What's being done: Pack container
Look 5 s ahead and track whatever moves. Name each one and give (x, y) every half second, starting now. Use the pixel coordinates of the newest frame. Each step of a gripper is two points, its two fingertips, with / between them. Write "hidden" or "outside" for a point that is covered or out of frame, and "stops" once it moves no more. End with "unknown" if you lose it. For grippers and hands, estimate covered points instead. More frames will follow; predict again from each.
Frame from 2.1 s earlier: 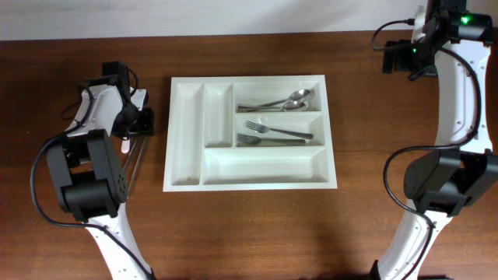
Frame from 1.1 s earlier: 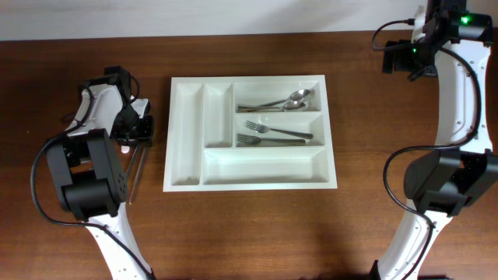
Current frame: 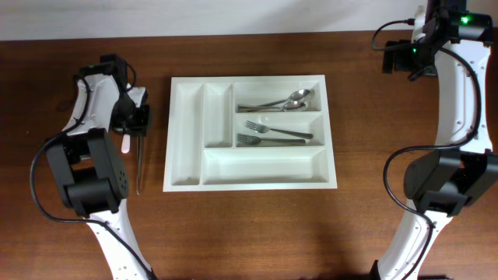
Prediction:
metal tongs: (140, 153) (133, 143) (137, 120) (191, 116) (243, 129) (247, 141) (252, 154) (255, 165) (255, 171) stops
robot's left gripper: (141, 135)/(146, 134) (132, 118)/(137, 118) (127, 93)/(133, 94) (201, 83)/(206, 86) (279, 129)/(281, 134) (264, 163)/(266, 168) (271, 154)/(272, 159) (273, 146)/(276, 160) (245, 88)/(255, 102) (111, 97)/(133, 97) (122, 131)/(142, 128)

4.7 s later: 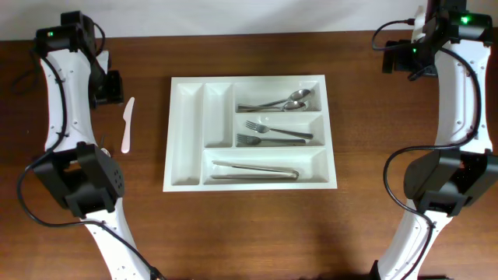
pale pink plastic knife: (128, 125) (128, 125) (126, 125) (126, 125) (126, 125) (126, 125) (126, 125) (124, 125) (123, 111) (121, 97) (183, 91)
robot's left gripper: (100, 107)/(122, 104) (131, 140)/(151, 138) (130, 140)/(149, 140) (129, 134)/(148, 134) (112, 126)/(132, 126) (110, 144)/(129, 142) (117, 145)/(133, 143) (123, 145)/(128, 144) (123, 139)/(128, 138) (120, 117)/(126, 117) (189, 109)/(194, 109)

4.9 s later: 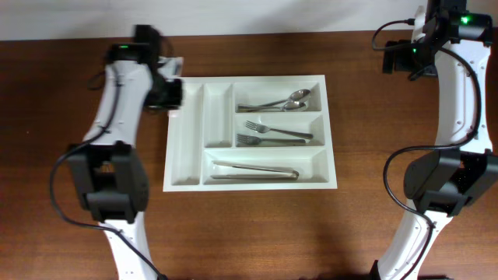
pale pink plastic knife: (177, 87) (211, 106) (212, 103) (216, 110) (219, 118) stops
robot's left gripper: (173, 107)/(179, 107) (207, 126)/(213, 126) (208, 122)/(214, 122) (205, 121)/(226, 119) (170, 122)/(198, 119) (108, 138)/(136, 131) (96, 170)/(123, 164) (106, 176)/(131, 169) (104, 163)/(128, 156) (107, 163)/(129, 157) (108, 164)/(129, 157)

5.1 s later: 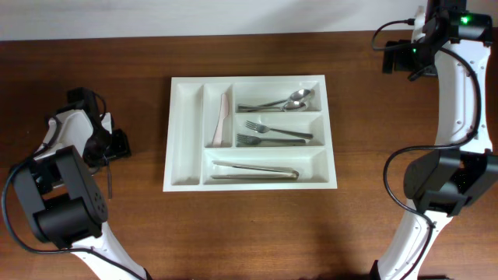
small shiny teaspoon: (107, 173) (115, 169) (127, 162) (135, 159) (135, 158) (134, 154) (133, 153) (132, 152) (144, 145) (154, 139) (154, 139)
robot's left gripper: (108, 164)/(129, 157) (114, 161)/(135, 155) (128, 154)/(137, 152) (133, 152)/(133, 152) (128, 153)/(141, 150) (126, 151)/(141, 147) (126, 153)/(142, 149) (131, 157)/(138, 156) (134, 153)/(134, 153) (130, 154)/(143, 150) (126, 142)/(141, 138)

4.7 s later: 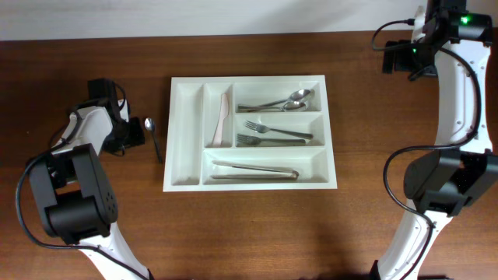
robot's left gripper: (127, 146)/(142, 142) (126, 137)/(141, 133) (124, 112)/(142, 107) (144, 108)/(161, 105) (142, 114)/(160, 111) (145, 122)/(159, 120) (145, 123)/(157, 122) (146, 124)/(154, 123) (146, 124)/(154, 123) (146, 121)/(153, 120) (142, 109)/(150, 108)

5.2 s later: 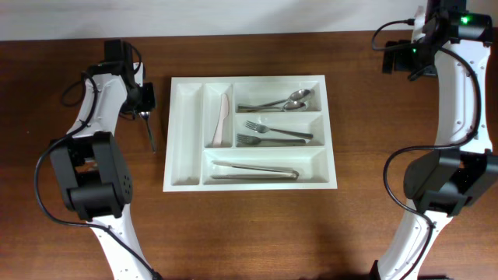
small shiny teaspoon: (148, 128) (151, 122) (168, 121) (187, 125) (191, 128) stops
robot's left gripper: (141, 107)/(149, 106) (140, 96)/(147, 95) (162, 98)/(170, 97) (183, 102)/(194, 102) (168, 108)/(186, 108) (111, 121)/(131, 118) (106, 125)/(127, 121) (95, 172)/(116, 162) (94, 188)/(105, 171) (92, 173)/(100, 160) (95, 176)/(102, 163)

